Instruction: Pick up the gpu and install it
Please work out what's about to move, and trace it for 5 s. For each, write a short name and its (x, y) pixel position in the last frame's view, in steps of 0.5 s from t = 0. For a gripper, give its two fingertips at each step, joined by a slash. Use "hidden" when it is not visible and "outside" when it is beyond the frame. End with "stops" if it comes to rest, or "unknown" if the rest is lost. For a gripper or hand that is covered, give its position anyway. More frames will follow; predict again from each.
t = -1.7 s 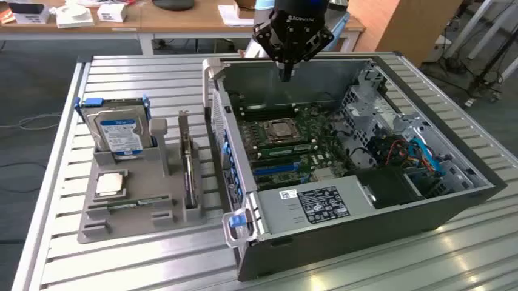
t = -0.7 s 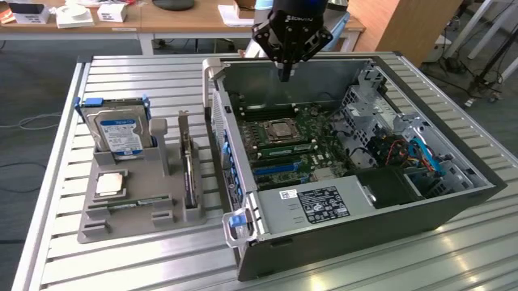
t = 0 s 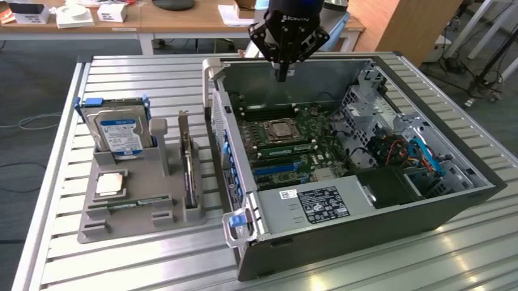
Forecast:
gripper: (279, 78)/(279, 78) (273, 78)/(273, 78) (267, 79)/(266, 79) (259, 79)/(259, 79) (252, 80)/(252, 80) (245, 80)/(245, 80) (239, 80)/(239, 80) (233, 81)/(232, 81) (226, 81)/(226, 81) (220, 82)/(220, 82) (213, 82)/(213, 82)

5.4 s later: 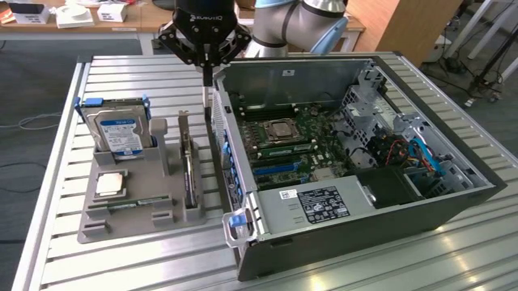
gripper: (208, 82)/(207, 82) (202, 83)/(202, 83) (196, 83)/(195, 83) (190, 84)/(190, 84) (186, 84)/(185, 84) (185, 84)/(185, 84) (185, 88)/(185, 88) (186, 92)/(185, 92) (186, 96)/(185, 96) (186, 100)/(185, 100) (186, 102)/(185, 102)

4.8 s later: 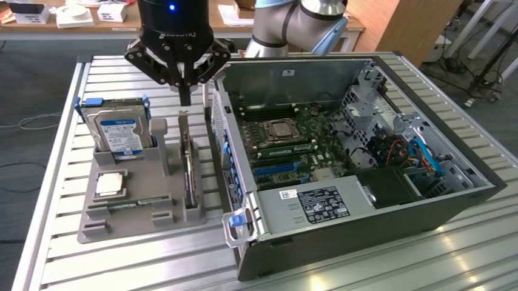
gripper: (186, 102)/(185, 102) (186, 102)/(185, 102) (186, 102)/(185, 102) (186, 102)/(185, 102) (193, 102)/(179, 102) (195, 102)/(177, 102) (195, 105)/(177, 106) (195, 110)/(178, 110) (195, 113)/(178, 114) (195, 114)/(178, 115) (196, 118)/(178, 119)

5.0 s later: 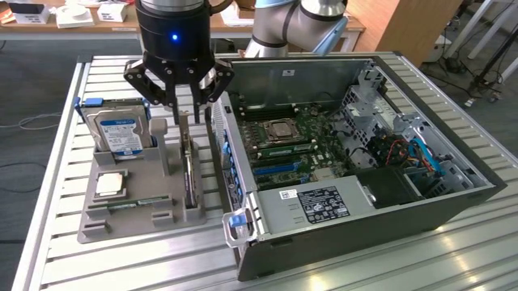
gripper: (196, 118)/(178, 119) (197, 123)/(179, 124) (197, 128)/(180, 129) (198, 133)/(180, 135) (198, 138)/(181, 139) (199, 142)/(181, 144) (199, 146)/(182, 148) (199, 150)/(182, 151) stops

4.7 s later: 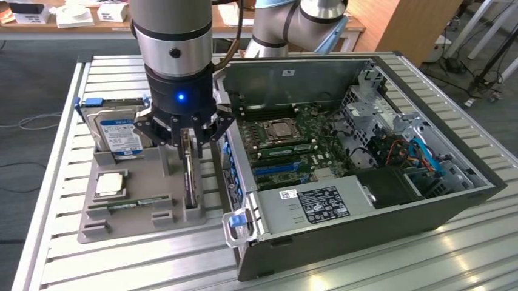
gripper: (199, 154)/(183, 155) (200, 154)/(182, 155) (203, 153)/(179, 155) (203, 156)/(179, 158) (203, 159)/(180, 161) (201, 159)/(178, 161) (201, 161)/(178, 163) (202, 164)/(178, 166) stops

